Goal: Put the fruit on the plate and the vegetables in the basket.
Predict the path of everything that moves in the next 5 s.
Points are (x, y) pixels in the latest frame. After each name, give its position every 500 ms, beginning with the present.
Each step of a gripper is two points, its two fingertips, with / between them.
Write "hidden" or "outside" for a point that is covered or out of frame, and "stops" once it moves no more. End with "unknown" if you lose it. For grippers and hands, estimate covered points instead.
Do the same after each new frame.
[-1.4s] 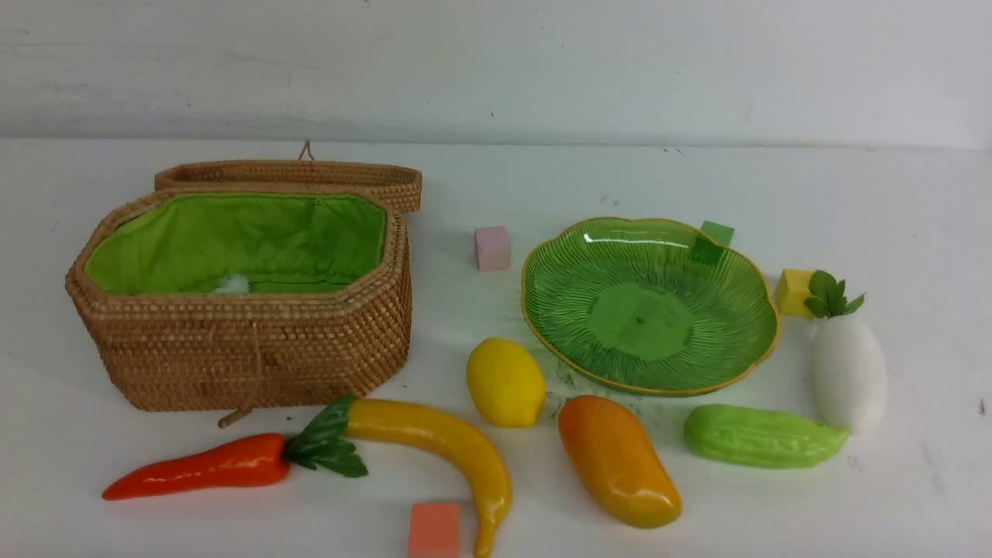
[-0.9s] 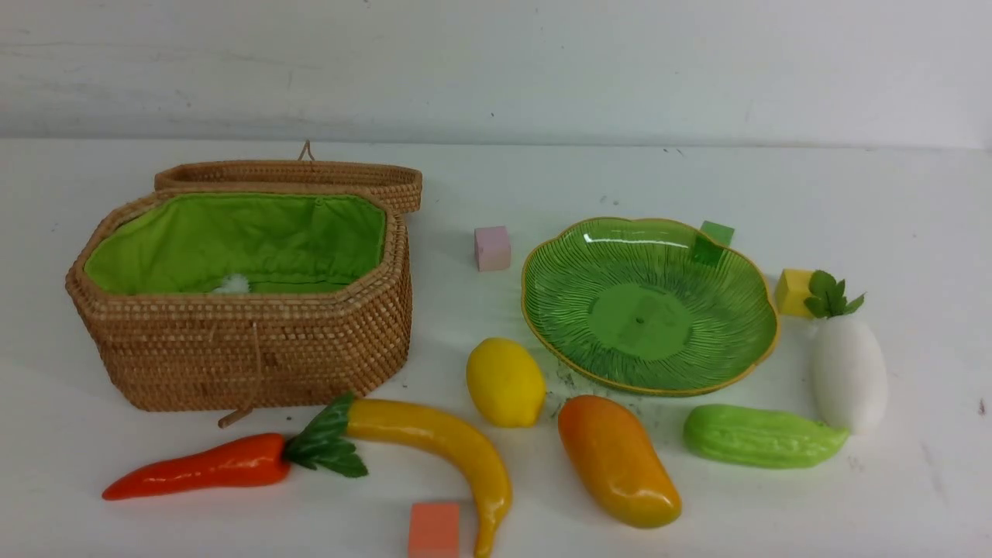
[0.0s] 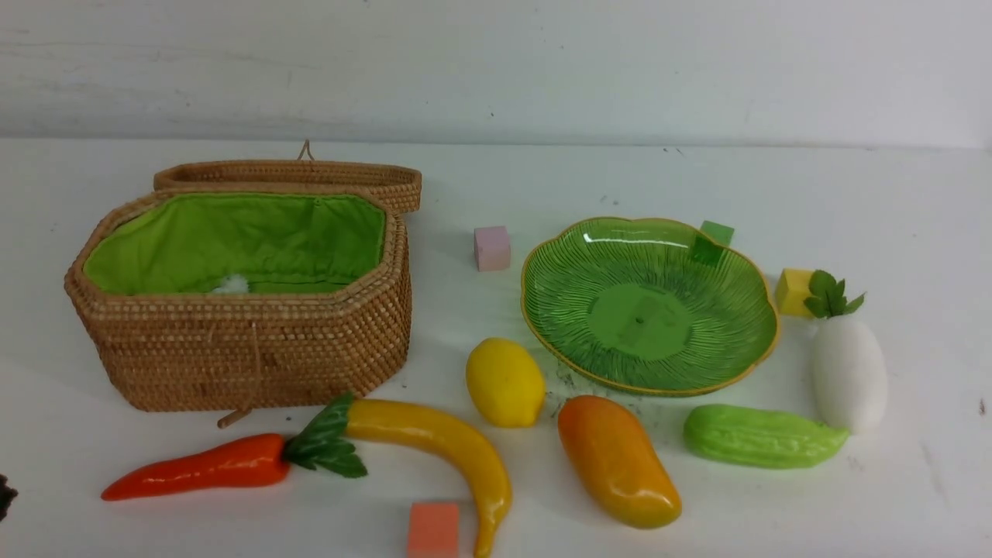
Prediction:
orange carrot with green leaves: (240, 460) (240, 460) (240, 460) (240, 460) (240, 460) (240, 460) (238, 470) (217, 492) (201, 392) (242, 195) (260, 270)
robot's left gripper: outside (113, 539)/(113, 539) outside outside (183, 498)/(184, 499) (201, 459)/(224, 529) (239, 440)/(246, 503) (238, 477)/(241, 522) (195, 409)/(201, 463) (234, 170)/(248, 221) (235, 159)/(259, 236)

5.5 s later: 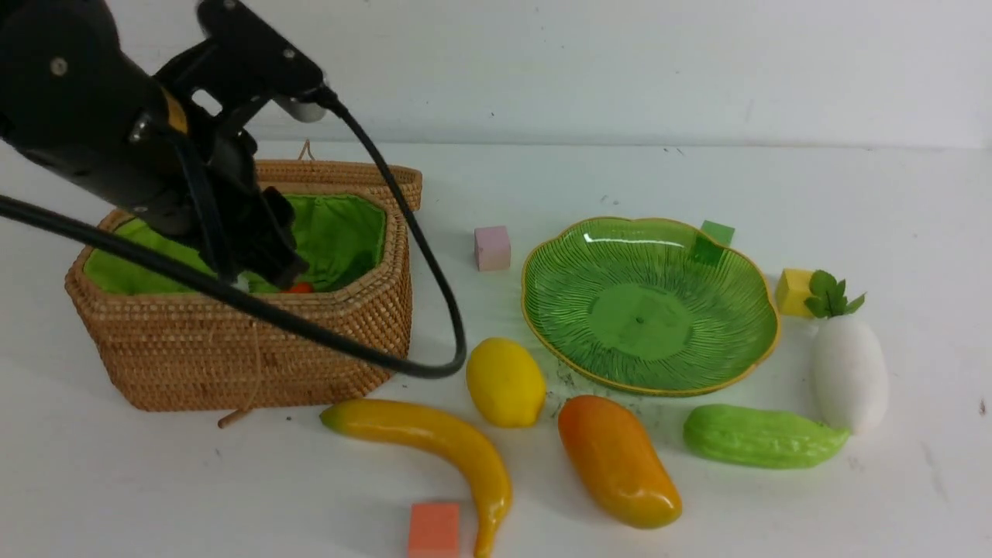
yellow banana: (443, 445) (443, 445) (443, 445) (441, 447) (438, 448) (434, 443) (439, 401) (507, 305) (620, 260) (671, 256) (665, 274)
robot's left gripper: (243, 217)/(282, 253) (399, 384)/(399, 384) (449, 435)/(451, 467) (462, 399)/(451, 465) (457, 422)/(444, 471) (451, 423)/(441, 460) (449, 373)/(443, 415) (499, 286)/(513, 329) (617, 229)/(636, 264) (666, 224)/(678, 258) (665, 209)/(690, 275)

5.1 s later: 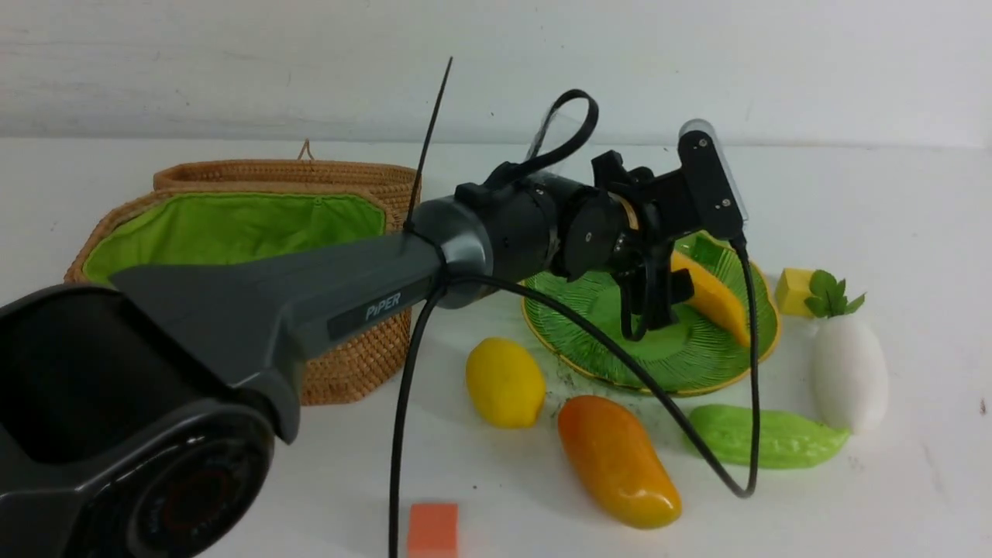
yellow lemon: (505, 383) (505, 383) (505, 383) (505, 383) (505, 385) (502, 394) (484, 404) (557, 302) (635, 293) (638, 310) (634, 316)
robot's left gripper: (664, 213)/(689, 278) (619, 220)/(619, 220) (469, 310)/(469, 310) (467, 403)/(516, 422) (468, 361)/(549, 376) (471, 374)/(545, 388) (457, 400)/(522, 415) (519, 279)/(589, 305) (648, 256)/(709, 293) (636, 280)/(689, 322) (622, 257)/(682, 300)

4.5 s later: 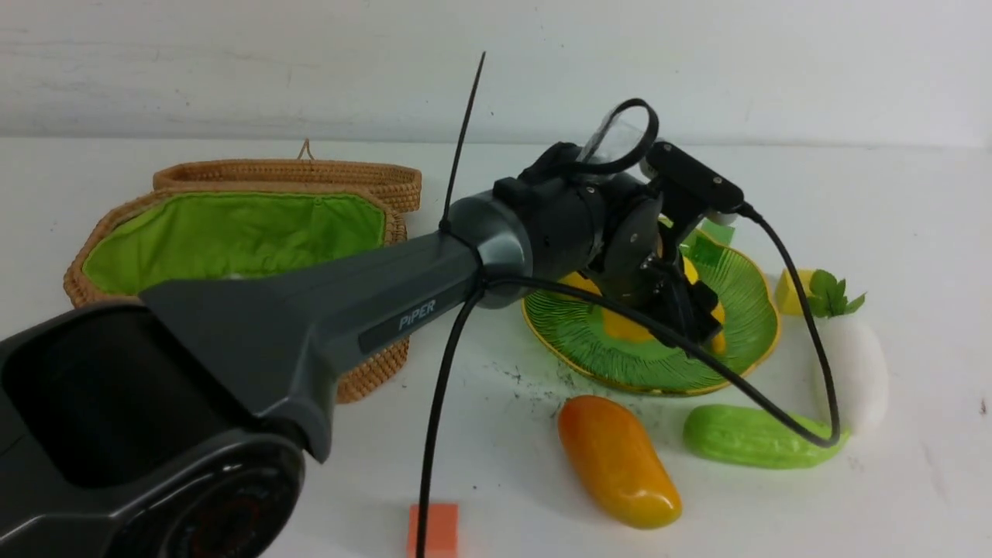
yellow lemon: (637, 312) (633, 316) (630, 320) (633, 328) (633, 321) (626, 327) (625, 329) (625, 329) hidden (625, 329) (609, 328)
orange mango: (618, 462) (618, 462) (618, 462) (618, 462) (618, 462) (618, 462) (615, 461) (604, 450) (572, 411) (675, 291) (711, 274)
robot's left gripper: (634, 277)/(689, 319) (623, 248)/(681, 288) (559, 72)/(559, 72) (314, 197)/(314, 197) (145, 437)/(145, 437) (91, 456)/(91, 456) (95, 480)/(95, 480) (97, 506)/(97, 506) (94, 525)/(94, 525) (100, 394)/(100, 394) (98, 382)/(98, 382)
robot's right gripper: outside outside outside (947, 402)/(971, 394) (798, 434)/(811, 431) (623, 478)/(672, 460) (591, 488)/(667, 455) (581, 497)/(645, 469) (536, 528)/(603, 496) (665, 254)/(738, 250) (691, 268)/(767, 271)

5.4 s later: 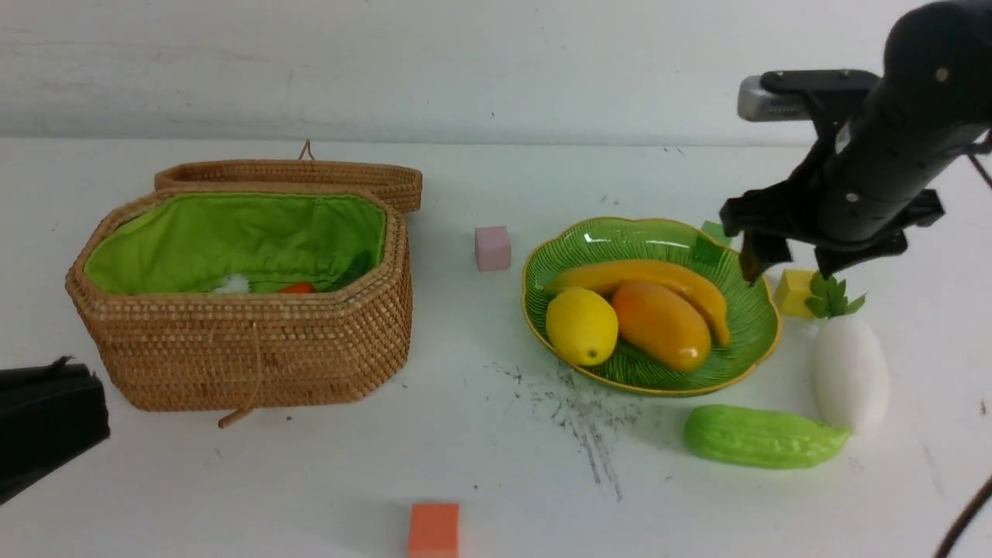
green cucumber: (764, 437) (764, 437) (758, 457) (748, 489) (511, 303) (312, 195) (239, 270) (198, 290) stops
white radish with green leaves: (848, 363) (848, 363) (848, 363) (848, 363) (848, 363) (848, 363) hidden (848, 363) (848, 363) (854, 365) (877, 363)
robot's left gripper: (102, 399)/(102, 399) (107, 549)/(107, 550) outside outside (79, 502)/(81, 504) outside outside (104, 476)/(107, 479) outside outside (146, 556)/outside
robot's right gripper: (749, 270)/(815, 264) (838, 448)/(862, 419) (753, 476)/(775, 415) (750, 523)/(760, 476) (556, 441)/(583, 388) (249, 185)/(291, 144) (256, 226)/(309, 166) (593, 98)/(594, 98) (910, 361)/(963, 368) (820, 354)/(894, 374) (829, 375)/(890, 386)

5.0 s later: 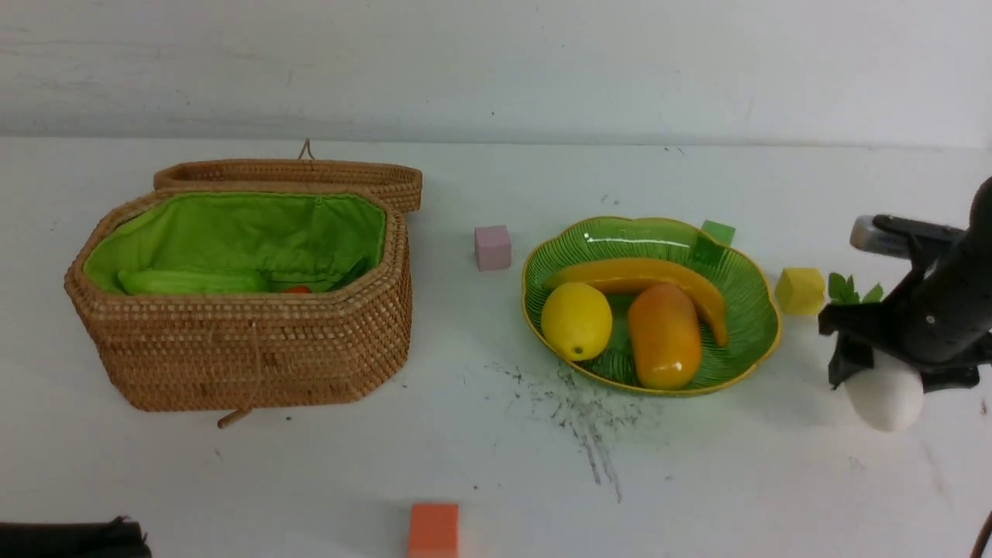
white radish with green leaves: (877, 363) (498, 105) (236, 223) (288, 267) hidden hidden hidden hidden hidden hidden hidden
robot's left gripper: (146, 556)/outside outside outside outside outside outside outside stops
robot's right gripper: (829, 375)/(890, 386) (434, 136)/(494, 125) (204, 208)/(275, 162) (354, 168)/(388, 141) (722, 267)/(723, 266) outside outside outside outside stops

